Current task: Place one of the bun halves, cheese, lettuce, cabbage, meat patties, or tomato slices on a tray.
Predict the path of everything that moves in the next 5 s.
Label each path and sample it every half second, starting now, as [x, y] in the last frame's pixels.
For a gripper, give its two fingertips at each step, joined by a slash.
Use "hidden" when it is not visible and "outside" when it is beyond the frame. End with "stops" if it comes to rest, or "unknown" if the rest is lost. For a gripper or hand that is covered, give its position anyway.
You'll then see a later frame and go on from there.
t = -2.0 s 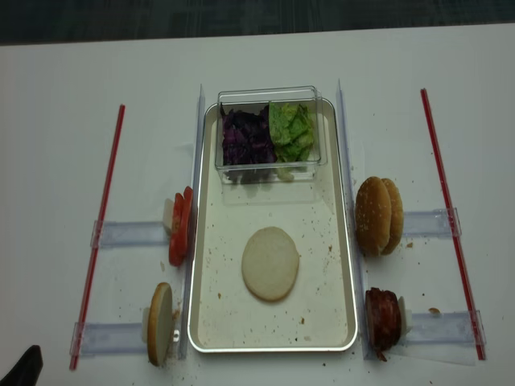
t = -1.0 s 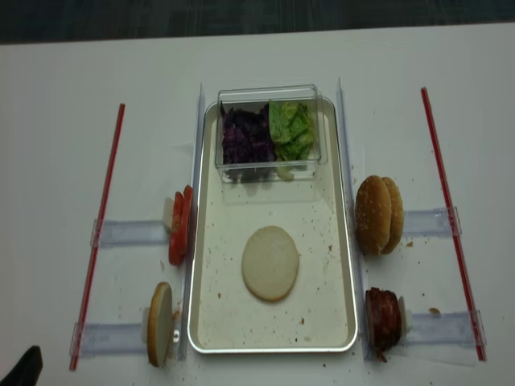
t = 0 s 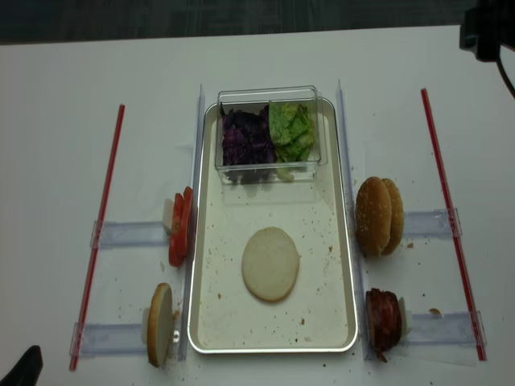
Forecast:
right gripper: [480, 58]/[513, 60] [431, 49]/[475, 50] [398, 76]/[443, 76] [393, 96]/[436, 97] [352, 78]/[397, 72] [303, 99]/[345, 84] [266, 117]/[307, 96] [271, 127]/[308, 106] [275, 137]/[310, 116] [278, 139]/[309, 119] [282, 139]/[305, 124]

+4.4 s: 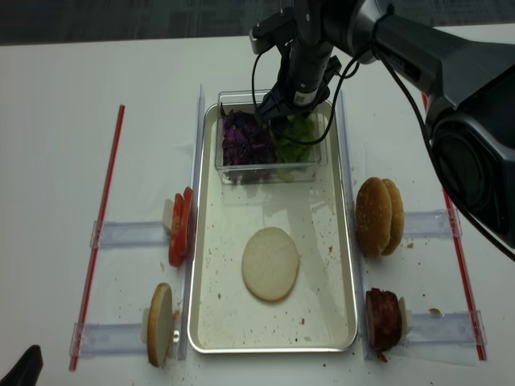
green lettuce leaf: [291, 129] [292, 130] [293, 131] [295, 132] [296, 132] [296, 123] [291, 107] [285, 97] [280, 95] [265, 104] [268, 157]
right gripper: [277, 139]/[310, 117] [282, 139]/[305, 123] [286, 138]/[301, 129] [290, 137]/[298, 132] [293, 135]/[297, 132] [292, 124]/[296, 122] [286, 105]/[290, 103] [279, 95]/[283, 93] [275, 92]/[279, 90] [261, 101]/[265, 99] [264, 153]/[268, 151]

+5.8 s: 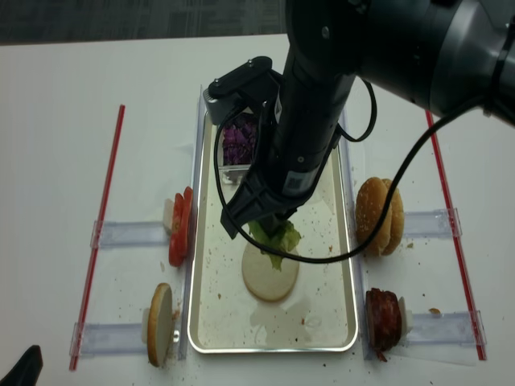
green lettuce leaf: [274, 240] [269, 260] [266, 260] [264, 259] [265, 260] [266, 262] [268, 264] [268, 263] [268, 261] stops
right gripper: [269, 236]/[273, 235] [264, 258]/[268, 256] [260, 259]/[264, 258] [259, 258]/[263, 257] [259, 261]/[263, 259] [262, 261]/[267, 259] [266, 260]/[270, 258] [264, 259]/[271, 255] [260, 260]/[281, 240] [257, 267]/[293, 229] [252, 250]/[292, 206]

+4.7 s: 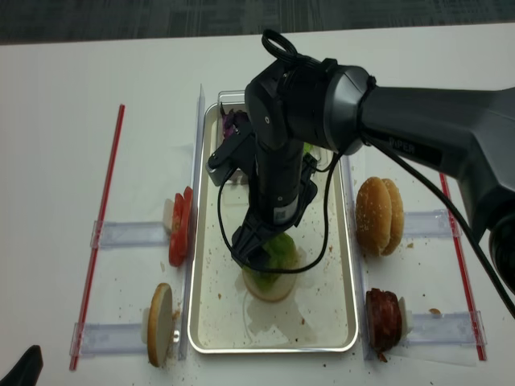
right gripper: [257, 269]/[296, 228] [248, 234]/[289, 189] [240, 209]/[283, 161] [272, 164]/[317, 126] [340, 113]/[390, 87] [398, 90]/[452, 74] [426, 79]/[484, 68] [440, 74]/[502, 65] [464, 105]/[513, 95] outside outside

